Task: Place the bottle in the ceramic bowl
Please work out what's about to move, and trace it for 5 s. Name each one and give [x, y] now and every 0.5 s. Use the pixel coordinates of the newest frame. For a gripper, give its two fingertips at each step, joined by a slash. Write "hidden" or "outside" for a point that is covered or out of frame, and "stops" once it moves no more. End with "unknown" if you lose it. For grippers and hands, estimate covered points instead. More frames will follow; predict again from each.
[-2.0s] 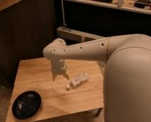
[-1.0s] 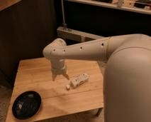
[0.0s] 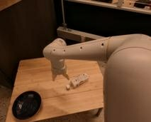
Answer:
robot's right gripper: [53, 79]/[68, 77] [56, 78]/[71, 77] [68, 74]/[82, 77] [76, 74]/[89, 80] [79, 72]/[91, 79] [77, 72]/[89, 78] [75, 73]/[86, 79] [72, 74]/[82, 80] [73, 76]/[84, 81] [73, 79]/[84, 84] [72, 80]/[83, 85]

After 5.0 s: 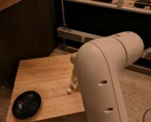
clear plastic bottle with white label: [76, 83] [76, 84] [76, 83] [71, 80] [58, 76] [43, 76] [40, 76] [37, 76] [30, 82] [26, 88] [22, 92]
robot's right gripper: [72, 80]/[83, 85] [72, 80]/[83, 86] [73, 82]/[80, 85] [73, 80]/[74, 81] [59, 74]/[60, 75] [44, 75]/[45, 75] [41, 76]/[42, 76] [40, 76]/[41, 76] [31, 83]/[32, 83] [28, 89]/[29, 88] [22, 93]/[23, 92]

